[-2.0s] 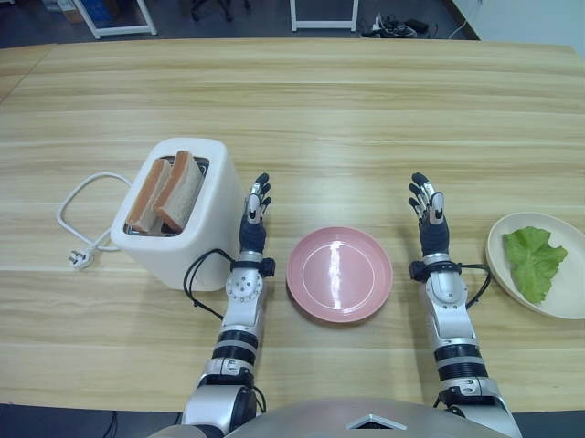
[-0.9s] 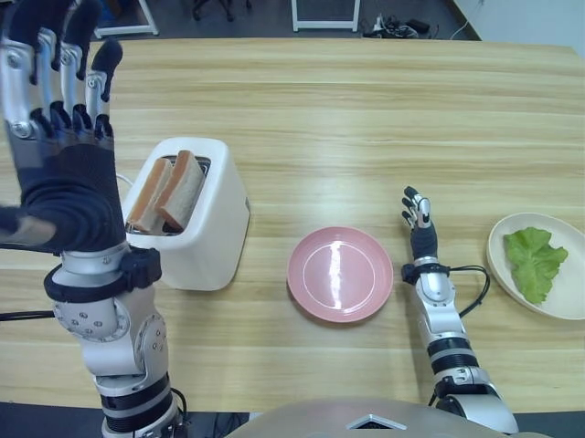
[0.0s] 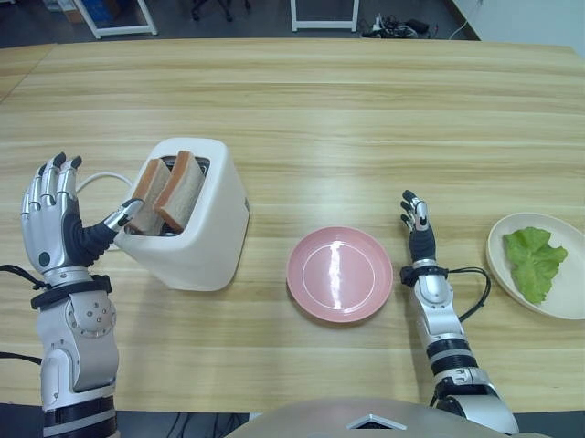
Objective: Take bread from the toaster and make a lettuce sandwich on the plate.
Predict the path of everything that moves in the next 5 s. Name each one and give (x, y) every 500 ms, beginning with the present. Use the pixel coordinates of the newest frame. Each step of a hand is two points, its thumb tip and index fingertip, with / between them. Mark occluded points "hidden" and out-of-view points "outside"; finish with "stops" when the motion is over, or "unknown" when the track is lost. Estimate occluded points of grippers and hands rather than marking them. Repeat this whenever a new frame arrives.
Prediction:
slice of bread: (152, 201) (151, 200) (133, 176) (206, 202) (302, 241) (341, 273) (343, 288) stops
green lettuce leaf: (533, 262) (533, 262) (533, 262) (533, 262) (533, 262) (533, 262) (533, 262) (536, 256) (541, 245) (523, 225) (413, 163)
pink plate: (339, 275) (339, 275) (339, 275) (339, 275) (339, 275) (342, 287) (345, 295) stops
cream plate: (545, 266) (545, 266) (545, 266) (545, 266) (545, 266) (545, 266) (545, 266) (550, 264) (558, 261) (565, 258) (565, 258)
left robot hand: (140, 202)/(79, 159) (159, 223)/(108, 186) (120, 191)/(95, 174) (196, 202)/(178, 190) (300, 224)/(285, 213) (339, 245)/(322, 221) (334, 247)/(310, 190) (325, 245)/(302, 180) (314, 246)/(298, 197) (304, 247)/(295, 211) (304, 244)/(295, 210)
right robot hand: (422, 221)/(406, 193) (423, 224)/(408, 195) (428, 221)/(411, 195) (428, 220)/(412, 195) (428, 218)/(411, 194) (428, 217)/(412, 194) (429, 219)/(416, 191) (459, 229)/(451, 202) (507, 244)/(507, 224) (528, 244)/(534, 229) (441, 180)/(443, 166)

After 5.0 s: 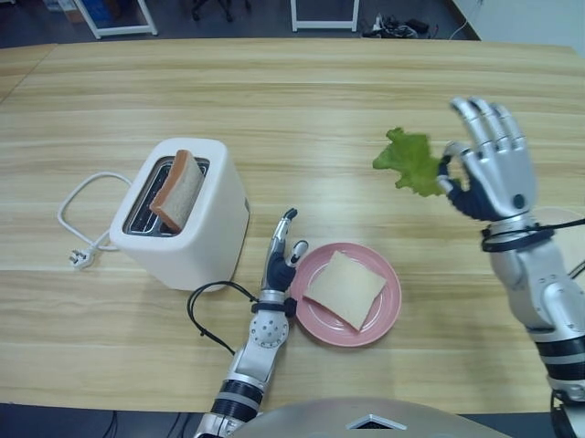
slice of bread: (178, 195) (178, 195) (178, 195) (178, 195) (178, 195) (178, 195) (170, 162) (242, 167) (353, 247) (356, 260) (358, 267)
green lettuce leaf: (413, 163) (336, 250) (340, 264) (344, 266) stops
left robot hand: (304, 244)/(295, 210) (305, 245)/(296, 213) (306, 247)/(296, 215) (307, 248)/(296, 217) (245, 207)/(185, 108) (188, 202)/(134, 162) (157, 174)/(129, 159) (221, 168)/(196, 154) (341, 221)/(336, 205) (349, 235)/(345, 220) (352, 237)/(349, 221)
right robot hand: (441, 180)/(443, 166) (349, 271)/(346, 258) (359, 283)/(356, 270) (345, 322)/(339, 258) (436, 213)/(436, 162) (436, 213)/(436, 167) (436, 216)/(438, 176) (441, 221)/(444, 189) (443, 230)/(447, 202) (429, 237)/(437, 200) (409, 257)/(416, 212)

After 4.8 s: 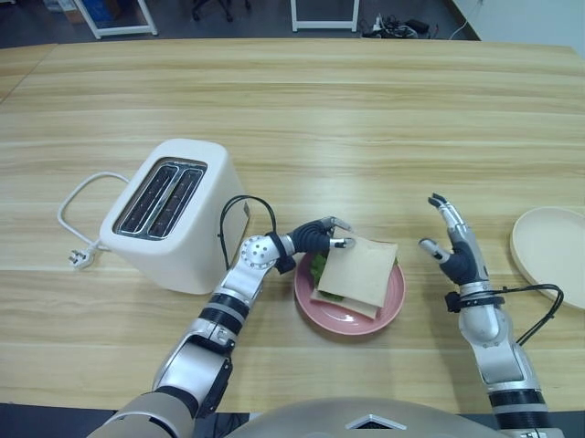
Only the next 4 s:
slice of bread: (348, 286) (347, 282) (345, 278) (358, 268) (370, 264) (370, 264) (363, 242) (353, 203) (348, 192)
slice of bread: (358, 268) (357, 265) (355, 261) (371, 253) (386, 250) (388, 251) (380, 231) (369, 194) (364, 182)
green lettuce leaf: (346, 271) (345, 267) (343, 263) (358, 253) (372, 248) (372, 249) (366, 228) (356, 190) (352, 178)
pink plate: (349, 285) (347, 281) (345, 278) (360, 269) (373, 264) (374, 263) (367, 242) (357, 203) (352, 191)
left robot hand: (354, 243)/(351, 228) (349, 228)/(347, 211) (344, 213)/(343, 194) (303, 207)/(305, 162) (285, 224)/(291, 191) (300, 259)/(304, 247) (314, 266)/(314, 255) (314, 224)/(304, 206) (306, 199)/(282, 172)
right robot hand: (421, 242)/(431, 199) (392, 281)/(394, 231) (362, 320)/(357, 263) (362, 325)/(356, 267) (397, 298)/(406, 230) (420, 289)/(429, 246) (415, 273)/(416, 262) (402, 227)/(408, 205) (401, 203)/(416, 164)

